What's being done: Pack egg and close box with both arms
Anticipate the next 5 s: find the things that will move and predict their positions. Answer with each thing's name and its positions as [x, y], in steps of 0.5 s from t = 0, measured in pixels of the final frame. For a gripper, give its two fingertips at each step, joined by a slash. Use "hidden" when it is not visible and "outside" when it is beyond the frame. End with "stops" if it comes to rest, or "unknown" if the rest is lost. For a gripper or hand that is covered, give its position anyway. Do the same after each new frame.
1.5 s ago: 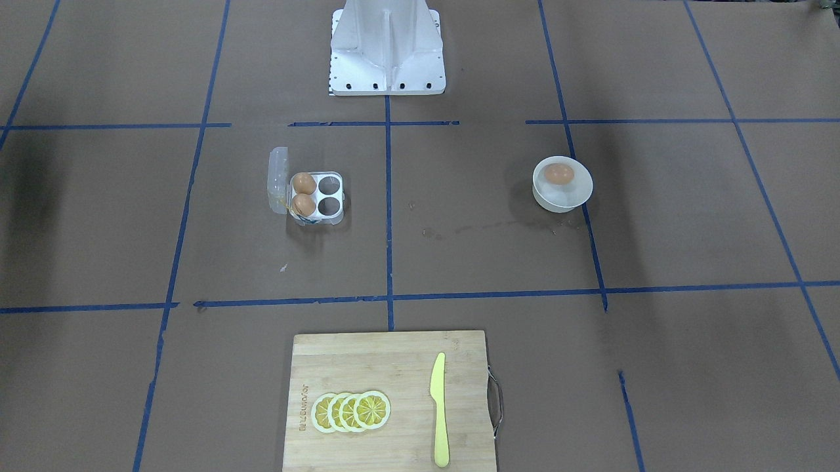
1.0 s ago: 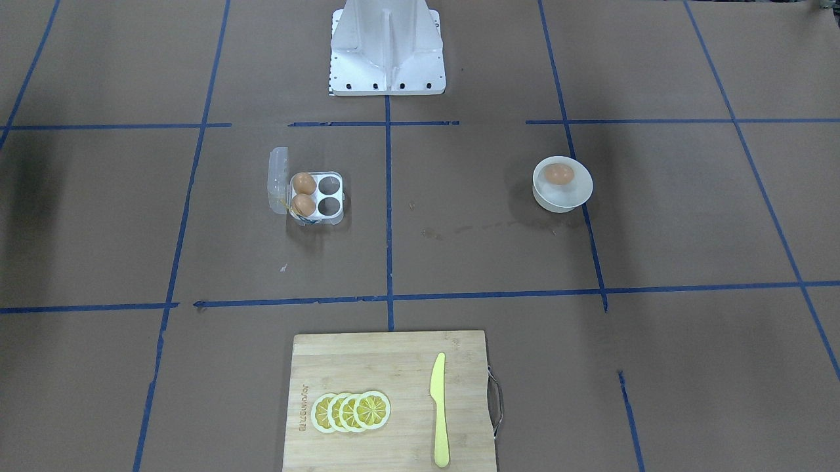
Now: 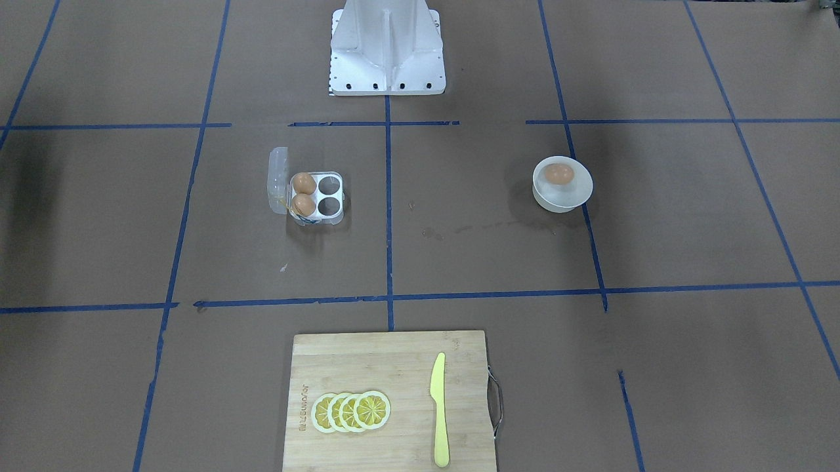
robot's left gripper: outside outside [794, 180]/[751, 179] [676, 173]/[640, 184] [604, 169]/[574, 189] [586, 166]/[554, 185] [581, 163]/[547, 179] [581, 170]/[550, 187] stops

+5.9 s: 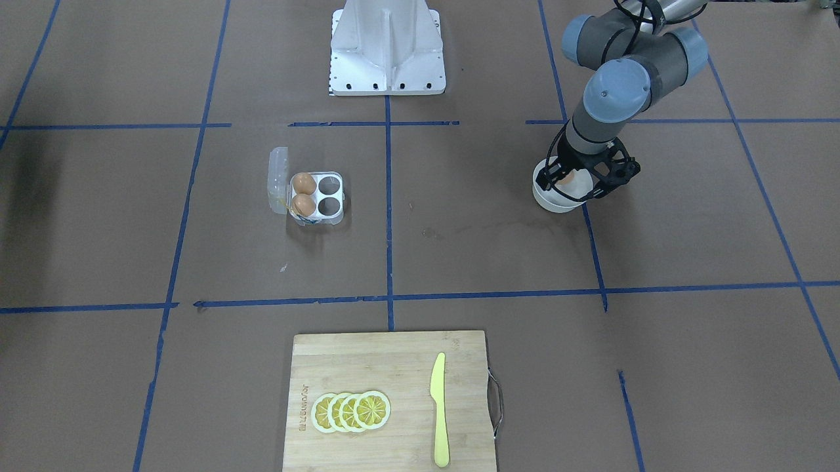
brown egg: [558, 173] [558, 173] [558, 173] [558, 173] [558, 174] [559, 177] [559, 180] [560, 176] [561, 172] [550, 171] [506, 179]
robot's left gripper: [574, 169]/[547, 187] [572, 168]/[546, 186] [571, 169]/[547, 185] [571, 169]/[548, 185] [571, 171]/[549, 186] [569, 172]/[550, 184] [570, 169]/[545, 185] [565, 170]/[544, 183] [563, 170]/[546, 181] [566, 159]/[548, 171] [537, 161]/[518, 172]

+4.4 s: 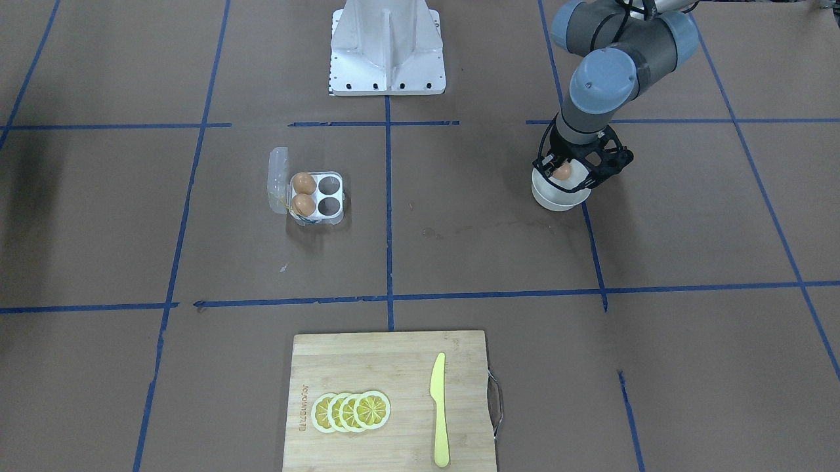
brown egg: [562, 169] [518, 177] [474, 184] [425, 188] [372, 189] [344, 187] [331, 185] stops
robot's left gripper: [565, 162]/[548, 174] [550, 160]/[532, 172] [490, 168]/[470, 177] [429, 189]/[406, 193] [383, 186]/[360, 183] [347, 187]/[323, 182] [339, 187]/[316, 183] [338, 184]/[315, 179] [337, 181]/[314, 176] [339, 181]/[314, 175] [346, 180]/[307, 172]

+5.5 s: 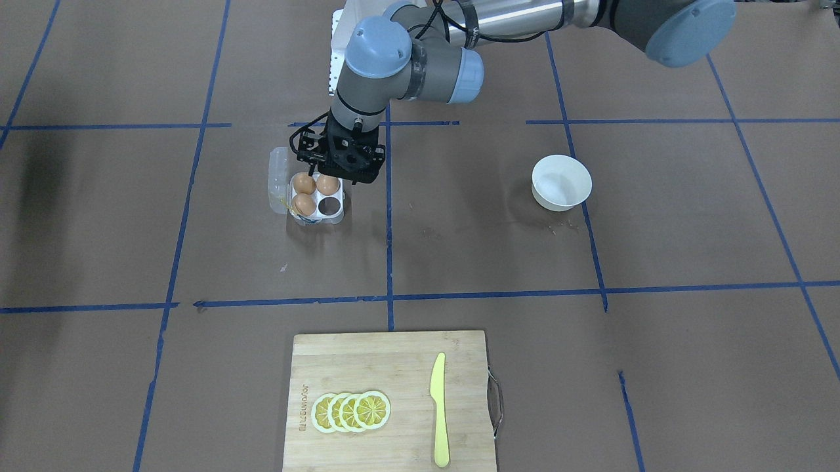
robot's left gripper: [352, 183]/[313, 175] [434, 194]/[394, 185] [557, 223]/[515, 209] [644, 238]/[600, 223] [659, 239]/[614, 224] [659, 239]/[614, 224] [690, 240]/[644, 224] [798, 237]/[745, 221] outside outside outside
robot's right gripper: outside [39, 237]/outside [131, 217]/[125, 219] [232, 195]/[232, 195] [264, 201]/[264, 201] [282, 199]/[282, 199] [248, 206]/[248, 206] [110, 225]/[109, 225] [0, 218]/outside outside outside

